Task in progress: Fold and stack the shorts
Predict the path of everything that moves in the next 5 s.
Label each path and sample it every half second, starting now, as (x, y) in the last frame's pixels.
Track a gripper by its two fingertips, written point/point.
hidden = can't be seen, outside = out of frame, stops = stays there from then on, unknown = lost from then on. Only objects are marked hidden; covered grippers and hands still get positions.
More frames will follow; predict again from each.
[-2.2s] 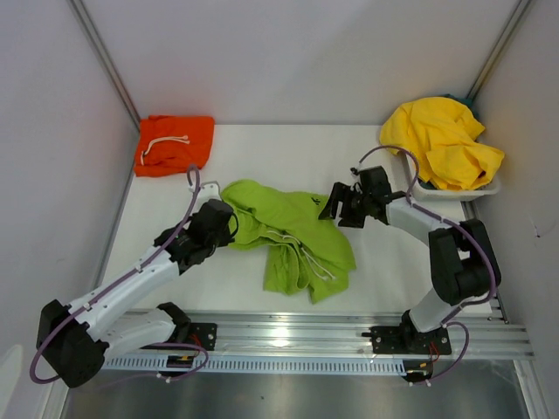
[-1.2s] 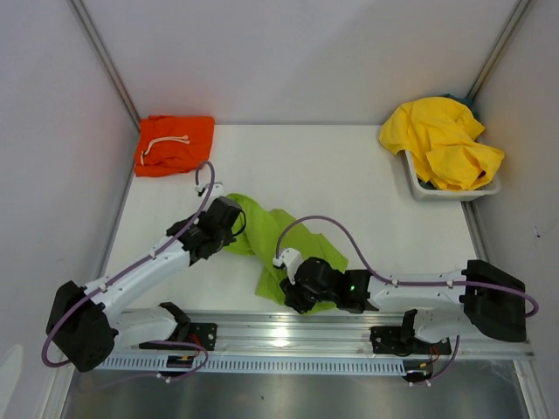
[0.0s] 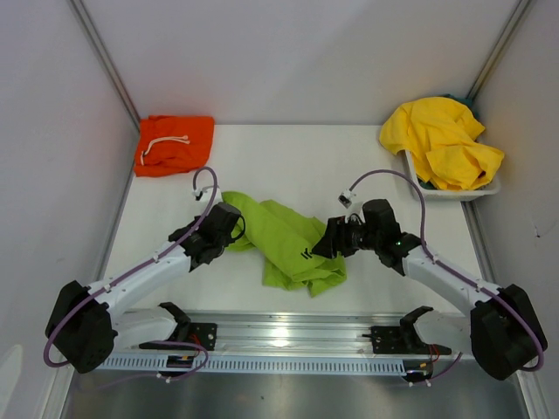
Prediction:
lime green shorts: (287, 242) (287, 242) (289, 193) (293, 180) (333, 211) (313, 160) (316, 93) (336, 190) (338, 221) (335, 229) (332, 224)
robot's left gripper: (220, 232)/(220, 232) (220, 232)/(220, 232) (222, 174)/(222, 174) (150, 163)/(150, 163) (209, 128)/(209, 128) (236, 87)/(236, 87) (237, 103)/(237, 103) (286, 240)/(286, 240) (298, 305)/(298, 305) (307, 324)/(307, 324) (291, 295)/(291, 295)
robot's right gripper: (312, 251)/(324, 247) (318, 250)/(318, 250) (360, 147)/(360, 147) (444, 127)/(444, 127) (465, 91)/(465, 91) (417, 38)/(417, 38) (413, 56)/(413, 56) (407, 166)/(407, 166) (417, 200)/(417, 200) (422, 182)/(422, 182) (403, 152)/(403, 152)

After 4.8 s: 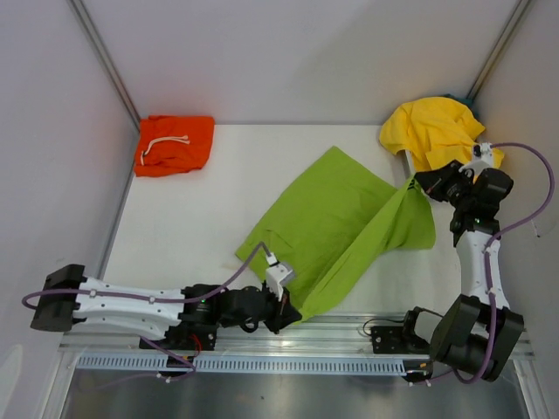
lime green shorts: (336, 229) (328, 220) (317, 212) (318, 211) (327, 210) (330, 199) (318, 194) (309, 191) (306, 182) (311, 169) (315, 157)
robot's left gripper: (301, 316)/(301, 316) (278, 279)/(278, 279) (259, 263)/(259, 263) (262, 257)/(262, 257) (294, 288)/(294, 288) (283, 249)/(283, 249) (252, 235)/(252, 235) (230, 225)/(230, 225) (221, 206)/(221, 206) (225, 183)/(225, 183) (230, 155)/(230, 155)
robot's right gripper: (416, 174)/(416, 174) (389, 137)/(389, 137) (364, 130)/(364, 130) (362, 136)/(362, 136) (393, 135)/(393, 135) (395, 130)/(395, 130) (363, 112)/(363, 112) (338, 115)/(338, 115) (341, 116)/(341, 116) (349, 120)/(349, 120) (355, 108)/(355, 108)

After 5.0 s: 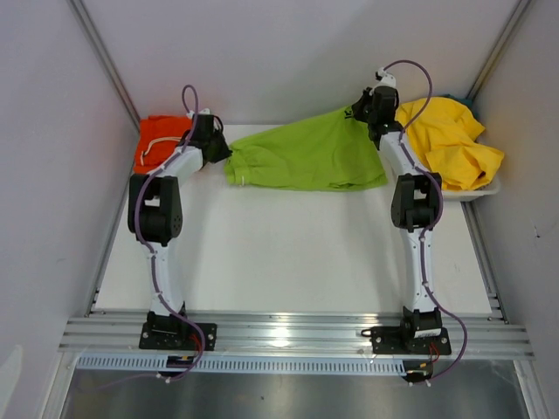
lime green shorts: (314, 155) (320, 168) (326, 189) (325, 207) (322, 207) (318, 205) (317, 206) (316, 207) (321, 207) (324, 209) (325, 209)
robot's left gripper: (230, 155)/(230, 155) (244, 179)/(244, 179) (263, 237)/(263, 237) (252, 223)/(252, 223) (236, 218)/(236, 218) (238, 208)/(238, 208) (236, 210)/(237, 210) (237, 214)/(238, 213) (241, 234)/(242, 234) (247, 245)/(247, 245) (248, 244)/(248, 244)
robot's right gripper: (355, 107)/(355, 107) (364, 145)/(364, 145) (426, 154)/(426, 154) (414, 162)/(414, 162) (391, 146)/(391, 146) (371, 153)/(371, 153) (356, 151)/(376, 156) (293, 204)/(317, 197) (259, 254)/(287, 238) (255, 280)/(283, 262) (275, 280)/(299, 269)

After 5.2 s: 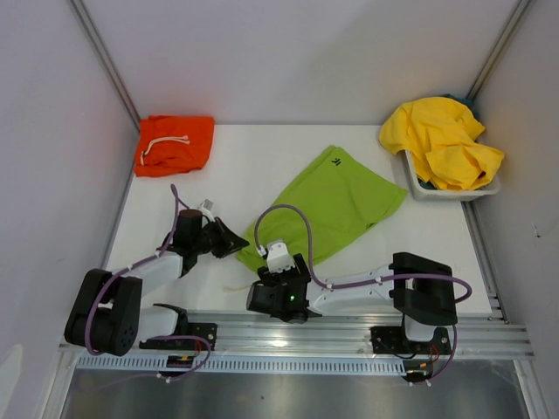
lime green shorts: (325, 209) (325, 209) (325, 209) (325, 207) (324, 206) (326, 206) (327, 206) (329, 206) (325, 205) (321, 203) (317, 190)
robot's left gripper: (247, 243)/(247, 243) (248, 244)/(248, 244) (248, 245)/(249, 245) (249, 245)/(249, 245) (251, 248)/(254, 246) (251, 254)/(262, 246) (261, 261)/(266, 257) (267, 256)/(267, 256) (260, 254)/(260, 254) (254, 250)/(254, 250) (254, 228)/(254, 228)
robot's right gripper: (279, 277)/(301, 269) (274, 280)/(301, 271) (266, 275)/(295, 266) (289, 268)/(290, 267) (304, 274)/(304, 274) (310, 277)/(310, 277) (310, 277)/(310, 277) (303, 276)/(319, 278) (309, 272)/(332, 278) (291, 276)/(320, 277) (268, 276)/(293, 271)

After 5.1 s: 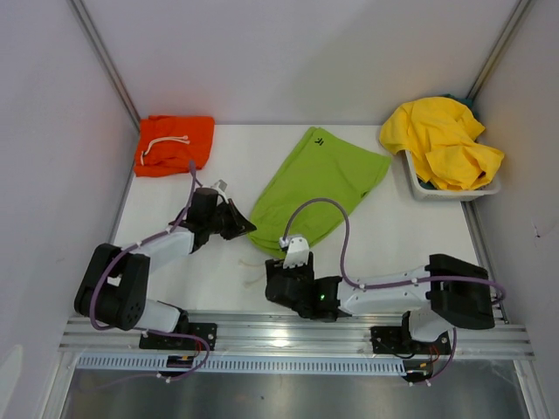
lime green shorts: (317, 189) (316, 189) (316, 189) (318, 187) (318, 188) (318, 191) (336, 246) (337, 263) (345, 261) stops
robot's left gripper: (254, 228)/(254, 228) (253, 232)/(253, 232) (254, 232)/(254, 232) (255, 227)/(255, 227) (255, 227)/(255, 227) (255, 228)/(255, 228) (254, 221)/(254, 221) (232, 205)/(254, 196) (230, 247)/(249, 235) (234, 251)/(252, 240) (249, 251)/(265, 240)
robot's right gripper: (270, 273)/(293, 268) (295, 230)/(295, 230) (286, 241)/(286, 241) (280, 267)/(280, 267) (285, 232)/(285, 232) (295, 245)/(295, 245) (257, 265)/(257, 265) (256, 265)/(256, 265) (271, 259)/(271, 259) (283, 244)/(283, 244) (277, 243)/(277, 243)

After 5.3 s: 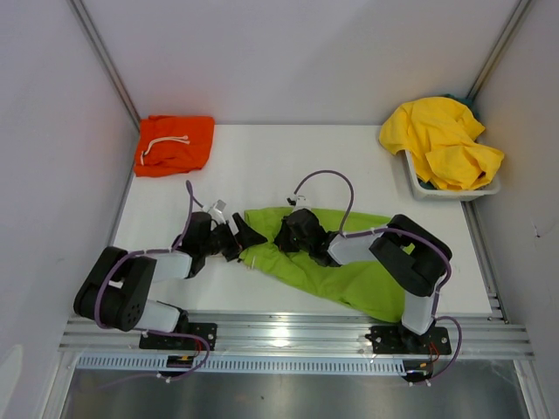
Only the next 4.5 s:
robot's left gripper: (251, 250)/(266, 240) (245, 254)/(262, 243) (228, 255)/(246, 239) (219, 252)/(237, 234) (215, 254)/(233, 236) (217, 255)/(235, 238) (228, 255)/(243, 236) (240, 249)/(254, 229) (248, 243)/(262, 224) (256, 238)/(263, 226)
robot's right gripper: (275, 241)/(275, 241) (270, 247)/(278, 246) (262, 270)/(280, 255) (243, 276)/(258, 252) (245, 275)/(255, 256) (251, 259)/(252, 258) (258, 255)/(259, 254) stops

